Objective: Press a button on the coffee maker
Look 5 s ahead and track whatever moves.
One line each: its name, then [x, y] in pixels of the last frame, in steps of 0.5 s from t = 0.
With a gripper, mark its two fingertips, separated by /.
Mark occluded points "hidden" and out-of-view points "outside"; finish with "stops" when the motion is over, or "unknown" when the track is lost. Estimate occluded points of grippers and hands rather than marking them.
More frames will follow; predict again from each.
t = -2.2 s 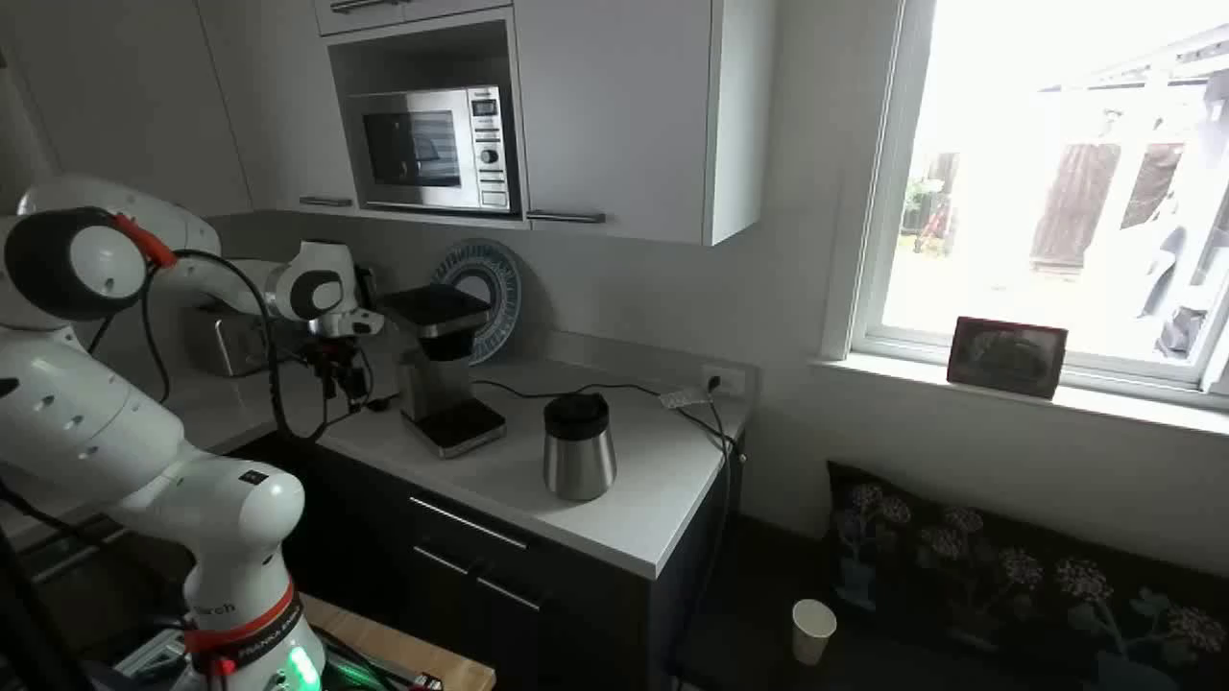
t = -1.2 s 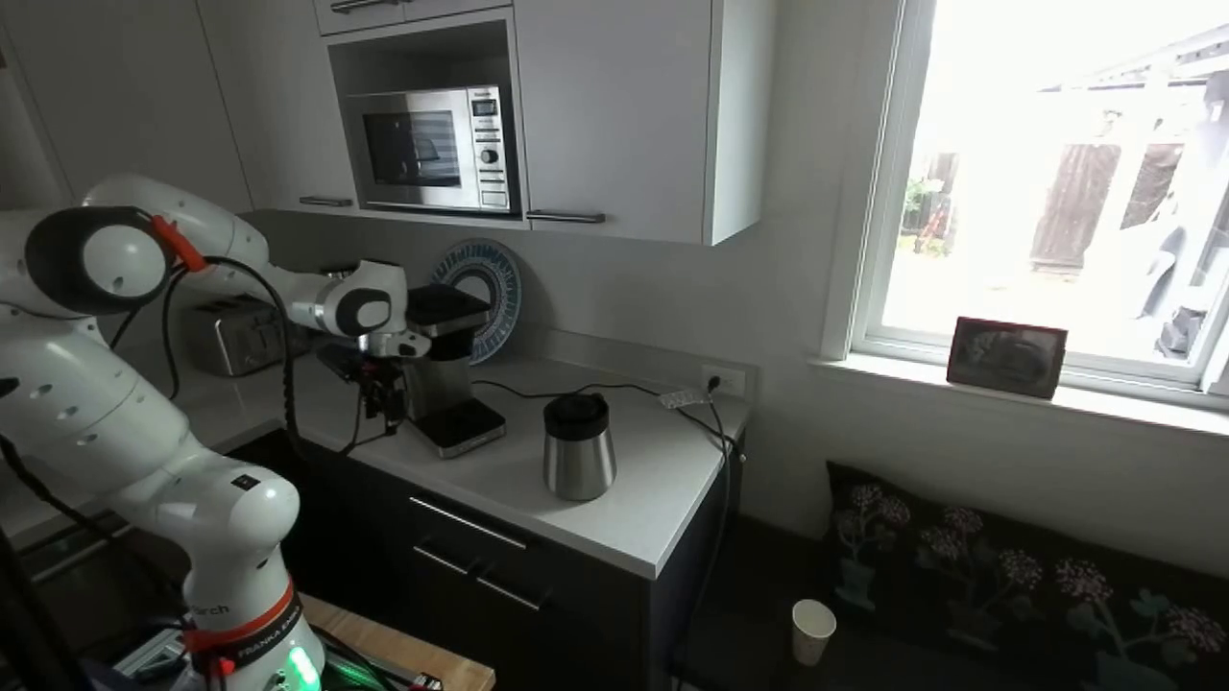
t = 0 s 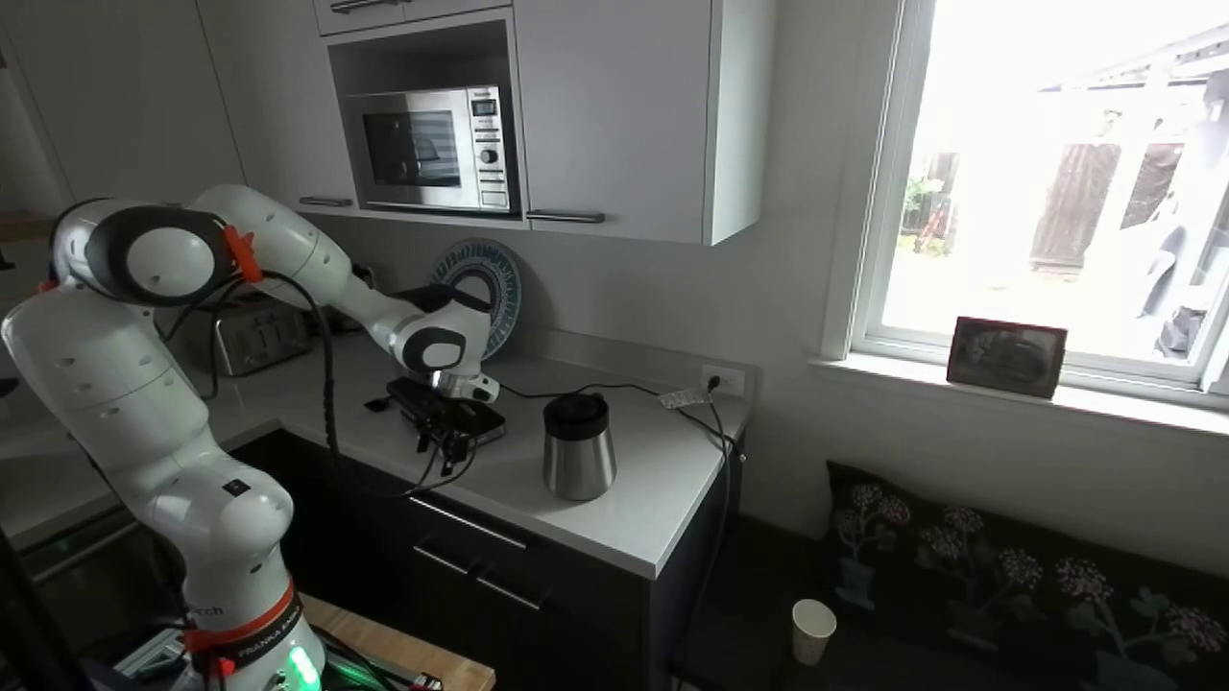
gripper: [447, 475]/[424, 455] [466, 472]/[441, 448] [464, 475]/[445, 443] [461, 473]/[457, 446] [466, 458]/[467, 453] [469, 453]/[469, 453] [466, 455]/[466, 455] stops

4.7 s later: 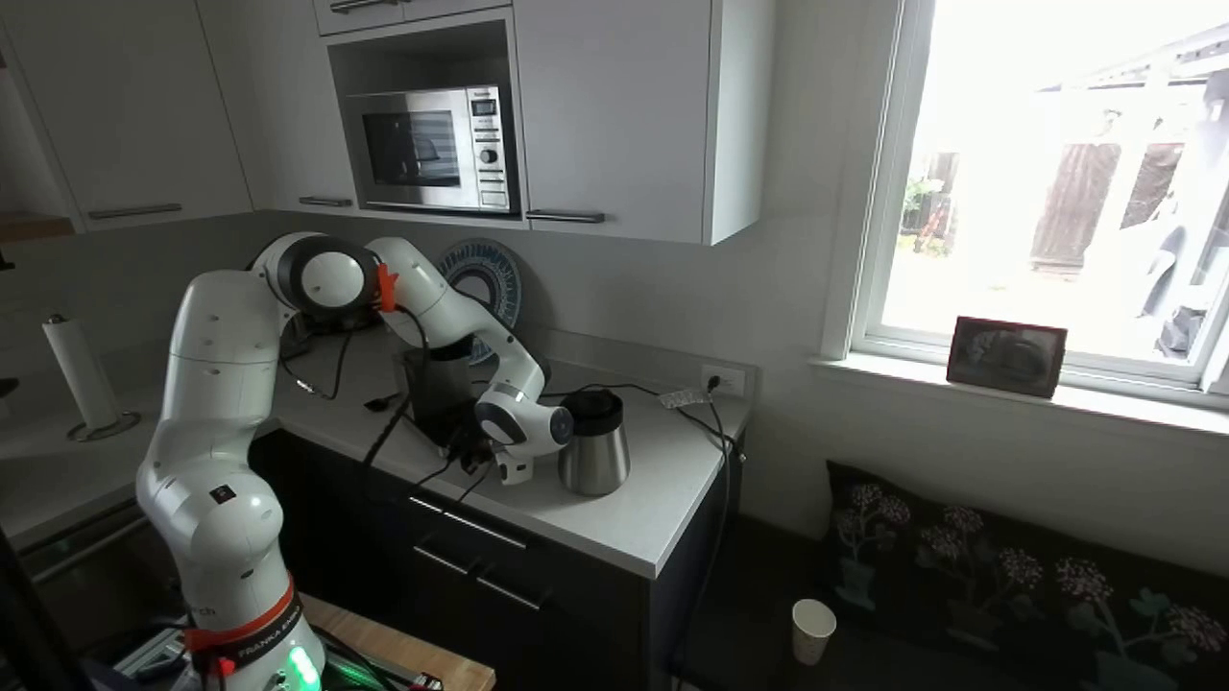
gripper: [460, 456]/[460, 456] [459, 456]/[459, 456] [461, 456]/[461, 456] [464, 453]/[464, 453] [462, 454]/[462, 454] [461, 453]/[461, 452] [461, 450]/[462, 450] [462, 450]/[462, 450] [462, 454]/[462, 454] [462, 465]/[468, 445] [477, 467]/[473, 434]

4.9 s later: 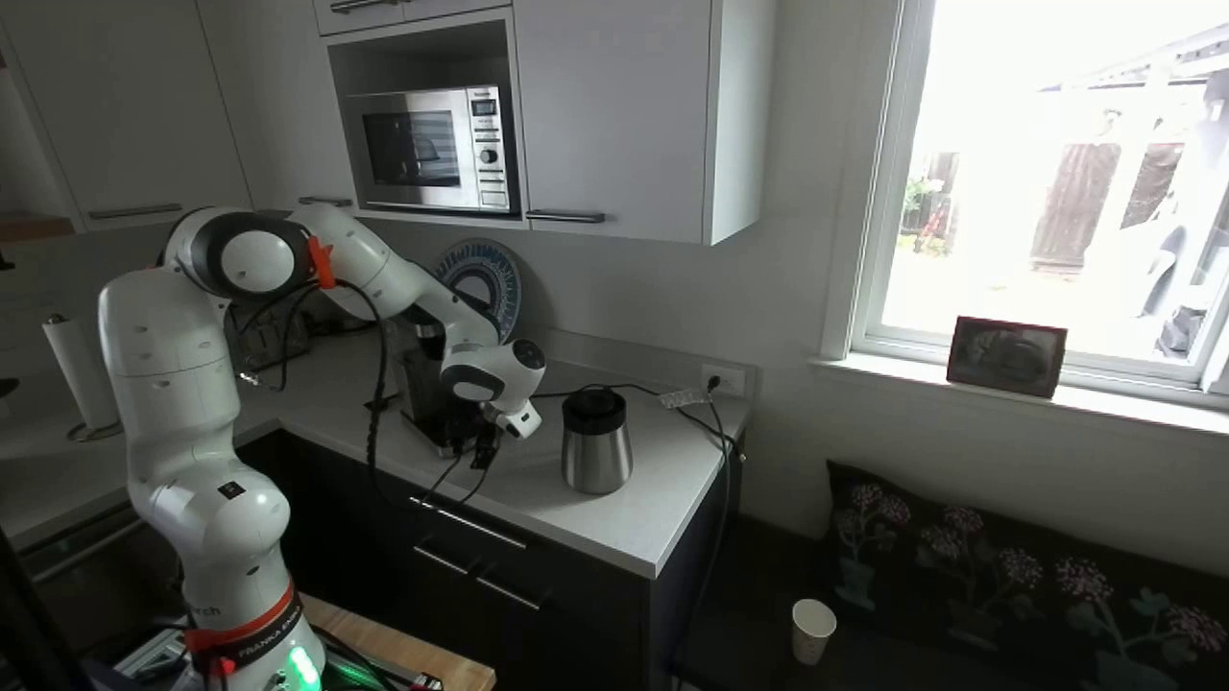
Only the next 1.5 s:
gripper: [475, 468]/[473, 435] [481, 456]/[467, 426] [490, 445]/[468, 420] [489, 425]/[463, 402]

